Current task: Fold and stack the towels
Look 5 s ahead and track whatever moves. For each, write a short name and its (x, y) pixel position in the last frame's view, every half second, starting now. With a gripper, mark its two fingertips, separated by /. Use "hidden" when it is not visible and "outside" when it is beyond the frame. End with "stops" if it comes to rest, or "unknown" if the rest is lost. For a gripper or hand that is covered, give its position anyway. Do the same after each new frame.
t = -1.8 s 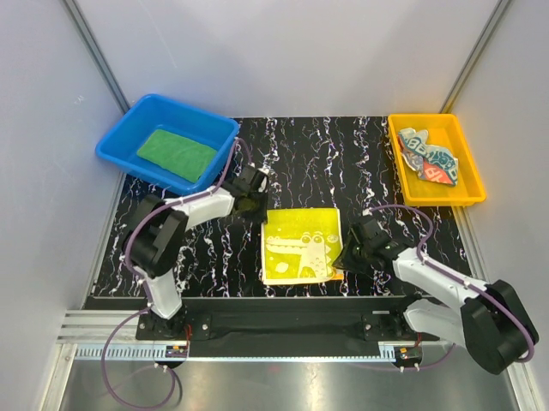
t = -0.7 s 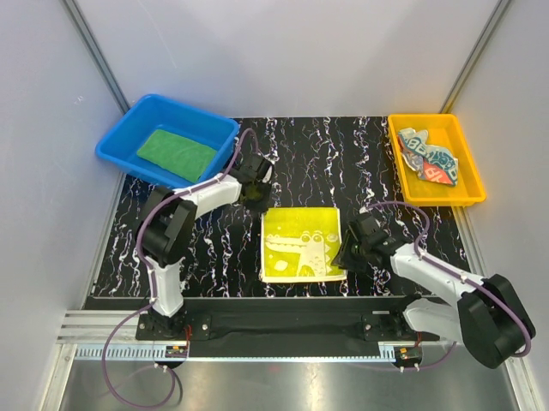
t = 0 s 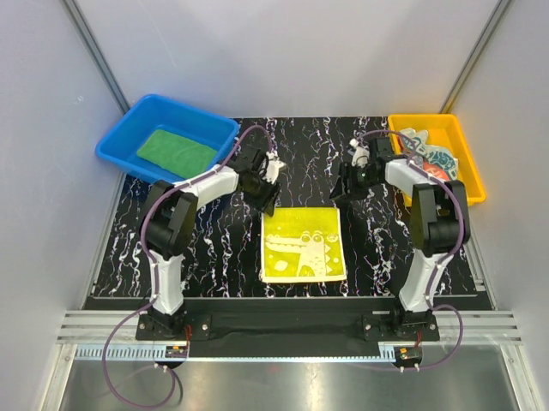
yellow crocodile towel: (303, 245) (303, 245) (302, 244) (302, 244) (302, 244) (302, 244) (301, 241) (302, 232) (299, 223) (296, 226) (295, 230)
robot's left gripper: (262, 209)/(272, 214) (260, 208)/(269, 213) (267, 207)/(267, 207) (266, 203)/(266, 203) (260, 202)/(267, 208) (261, 207)/(267, 213) (265, 208)/(265, 208) (264, 198)/(264, 198) (262, 184)/(262, 184) (256, 195)/(256, 195) (254, 201)/(254, 201)
robot's right gripper: (331, 198)/(341, 199) (331, 211)/(334, 211) (333, 210)/(333, 210) (332, 208)/(334, 208) (333, 206)/(336, 205) (333, 206)/(336, 205) (333, 208)/(334, 208) (336, 198)/(336, 198) (337, 190)/(337, 190) (334, 198)/(334, 198) (334, 203)/(334, 203)

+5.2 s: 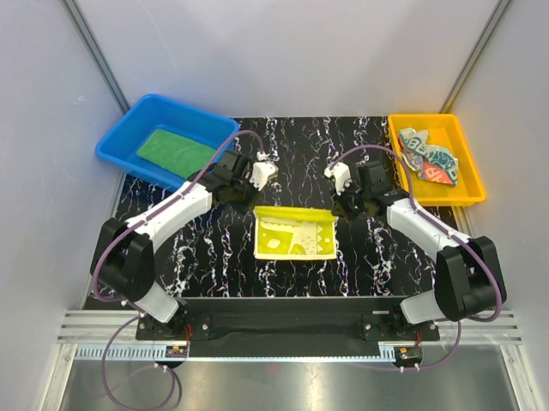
robot's left gripper: (253, 208)/(253, 208) (253, 224)/(253, 224) (254, 235)/(254, 235) (254, 250)/(254, 250) (246, 244)/(252, 248) (261, 243)/(268, 244) (259, 237)/(267, 238) (260, 227)/(269, 228) (251, 224)/(262, 226) (246, 252)/(257, 252) (251, 234)/(263, 233)
robot's right gripper: (334, 212)/(334, 212) (333, 225)/(333, 225) (333, 236)/(333, 236) (332, 247)/(332, 247) (330, 244)/(333, 241) (314, 240)/(314, 240) (318, 244)/(318, 244) (330, 234)/(330, 234) (332, 239)/(332, 239) (335, 257)/(335, 257) (334, 248)/(334, 248)

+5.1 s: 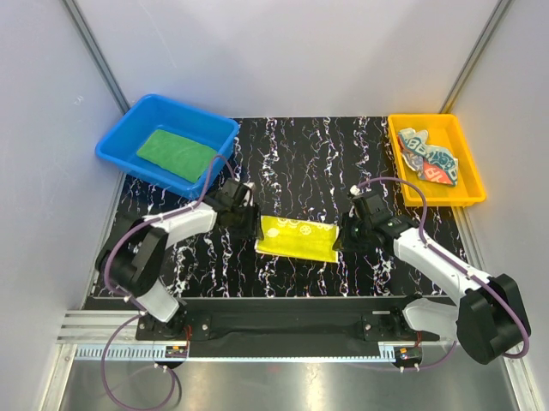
yellow crocodile towel: (298, 239) (299, 239) (300, 239) (297, 239) (294, 239) (299, 240) (282, 232) (252, 212) (214, 172) (197, 157) (177, 152)
robot's left gripper: (251, 238)/(263, 237) (256, 236)/(266, 236) (265, 236)/(265, 236) (257, 234)/(259, 234) (252, 233)/(264, 233) (260, 233)/(264, 233) (259, 228)/(259, 228) (226, 194)/(226, 194) (186, 150)/(186, 150) (163, 136)/(163, 136) (136, 137)/(154, 140)
robot's right gripper: (334, 247)/(334, 247) (333, 246)/(333, 246) (331, 244)/(331, 244) (332, 244)/(332, 244) (332, 244)/(332, 244) (332, 242)/(332, 242) (332, 242)/(332, 242) (330, 235)/(330, 235) (323, 224)/(323, 224) (319, 216)/(319, 216) (321, 211)/(322, 211)

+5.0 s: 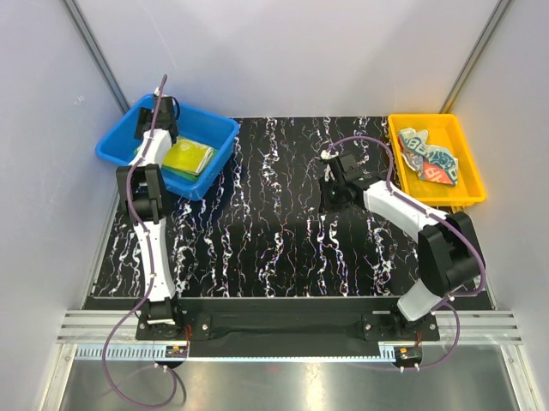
striped lettered towel: (427, 158) (427, 158) (427, 158) (427, 157) (428, 156) (404, 159) (340, 201) (330, 230) stops
robot's left gripper: (137, 136)/(153, 140) (201, 112)/(230, 119) (248, 165)/(273, 170) (255, 186)/(278, 192) (254, 188)/(277, 193) (236, 181)/(261, 182) (232, 190)/(257, 191) (248, 212)/(270, 211) (267, 217)/(284, 216) (276, 214)/(291, 212) (281, 211)/(295, 209)
robot's right gripper: (321, 211)/(321, 211) (316, 190)/(340, 190) (384, 147)/(412, 158) (414, 161)/(429, 170) (424, 162)/(424, 162) (427, 95)/(427, 95) (337, 229)/(341, 231) (348, 186)/(359, 189) (347, 182)/(357, 183) (351, 189)/(356, 189) (349, 190)/(354, 190)

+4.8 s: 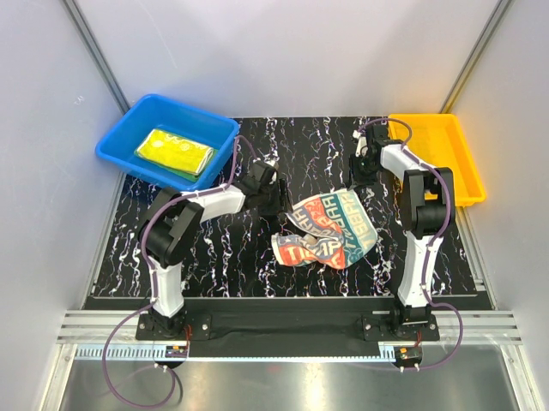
striped lettered towel: (330, 230) (330, 230) (331, 229) (332, 227) (333, 227) (333, 227) (333, 227) (332, 227) (316, 205) (302, 193) (337, 221)
robot's left gripper: (278, 213)/(292, 211) (285, 209)/(291, 208) (282, 207)/(282, 207) (274, 201)/(284, 201) (280, 203)/(293, 202) (282, 201)/(294, 199) (287, 201)/(296, 199) (291, 200)/(291, 200) (272, 183)/(272, 183) (252, 145)/(252, 145) (258, 175)/(258, 175)
robot's right gripper: (349, 190)/(354, 189) (350, 193)/(350, 193) (353, 189)/(353, 189) (357, 181)/(357, 181) (354, 190)/(354, 190) (351, 191)/(351, 191) (349, 199)/(349, 199) (340, 198)/(340, 198) (344, 170)/(344, 170) (366, 147)/(366, 147) (392, 188)/(392, 188)

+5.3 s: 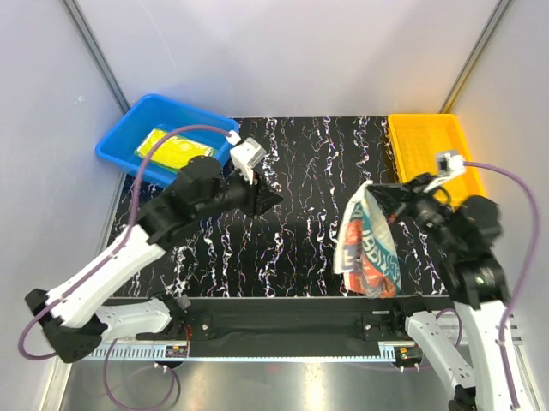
striped lettered towel: (367, 245) (350, 253) (350, 250) (350, 250) (351, 250) (353, 250) (349, 252) (347, 256) stops
robot's left gripper: (277, 192)/(283, 197) (279, 216)/(289, 218) (283, 237)/(298, 240) (289, 243)/(303, 245) (296, 249)/(308, 251) (303, 251)/(303, 251) (288, 242)/(288, 242) (294, 224)/(294, 224) (286, 230)/(295, 230) (279, 239)/(290, 240) (288, 243)/(288, 243)
robot's right gripper: (370, 184)/(370, 184) (344, 205)/(344, 205) (345, 193)/(345, 193) (345, 195)/(345, 195) (345, 194)/(345, 194) (345, 194)/(345, 194) (347, 203)/(347, 203) (343, 222)/(343, 222) stops

